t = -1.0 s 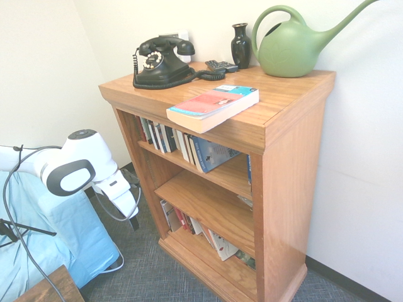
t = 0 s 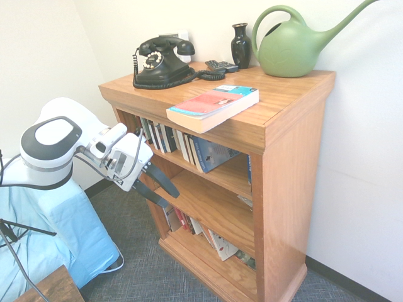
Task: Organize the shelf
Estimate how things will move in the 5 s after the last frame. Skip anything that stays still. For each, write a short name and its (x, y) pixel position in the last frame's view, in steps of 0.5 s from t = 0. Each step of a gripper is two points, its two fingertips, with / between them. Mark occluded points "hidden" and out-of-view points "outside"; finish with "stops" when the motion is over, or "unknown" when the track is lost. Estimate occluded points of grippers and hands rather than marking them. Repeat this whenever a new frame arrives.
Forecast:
red and blue paperback book: (213, 107) (213, 107) (213, 107) (214, 107) (217, 106) (217, 105) (215, 104) (193, 114) (157, 132) (142, 159) (159, 186)
gripper: (175, 194)/(165, 203) (181, 146)/(178, 172) (179, 108)/(180, 138) (199, 101)/(198, 130) (206, 94)/(205, 123) (206, 97)/(205, 115) (206, 105)/(206, 111) (188, 96)/(188, 101) (140, 115)/(140, 118) (126, 167)/(125, 167) (145, 191)/(144, 191)

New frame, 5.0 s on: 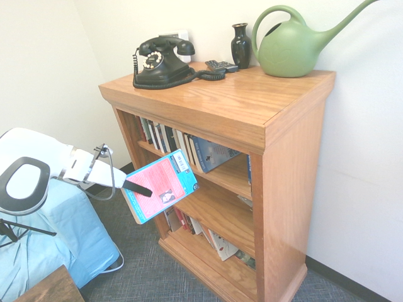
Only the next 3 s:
red and blue paperback book: (159, 186) (179, 186) (190, 171) (198, 169) (207, 162) (212, 160) (212, 162)
gripper: (145, 191)/(144, 191) (171, 190)/(169, 190) (181, 176)/(179, 175) (190, 172)/(188, 172) (200, 162)/(197, 161) (204, 160)/(201, 160) (201, 163)/(191, 160)

